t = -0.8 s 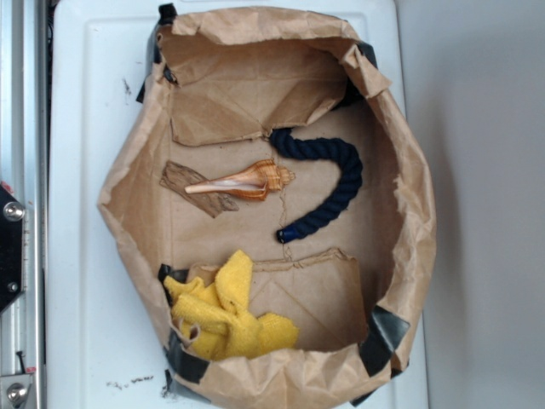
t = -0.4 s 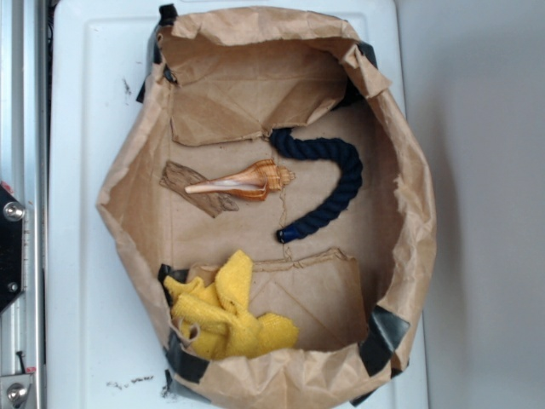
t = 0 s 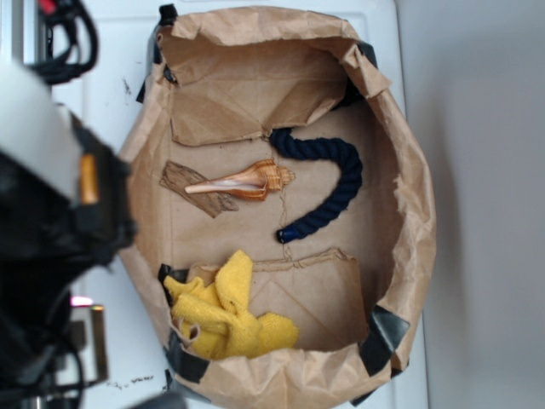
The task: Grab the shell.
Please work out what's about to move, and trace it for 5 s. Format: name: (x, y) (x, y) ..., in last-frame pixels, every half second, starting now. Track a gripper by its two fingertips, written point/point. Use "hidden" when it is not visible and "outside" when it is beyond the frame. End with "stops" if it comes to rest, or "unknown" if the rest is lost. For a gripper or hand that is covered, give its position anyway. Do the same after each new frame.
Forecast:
orange spiral seashell: (246, 181) (246, 181) (246, 181) (246, 181) (240, 187) (233, 195) (223, 194) (213, 192) (204, 192) (204, 199) (204, 200)
flat brown piece of wood: (197, 188) (197, 188) (197, 188) (197, 188) hidden hidden hidden hidden (175, 185) (173, 189) (174, 189)
black robot gripper: outside outside outside (249, 211)/(236, 155) (263, 220)/(251, 162) (282, 230)/(270, 170) (269, 227)/(253, 168) (248, 220)/(227, 163) (232, 223)/(204, 165) (227, 228)/(184, 172) (227, 227)/(181, 172)

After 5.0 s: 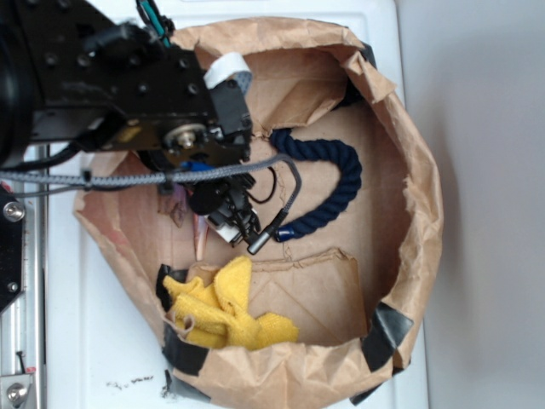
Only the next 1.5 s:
flat brown piece of wood: (174, 189) (175, 193) (176, 197) (177, 200)
black robot gripper: (227, 227)/(181, 172) (234, 218)/(184, 170) (242, 210)/(188, 168) (248, 204)/(192, 167)

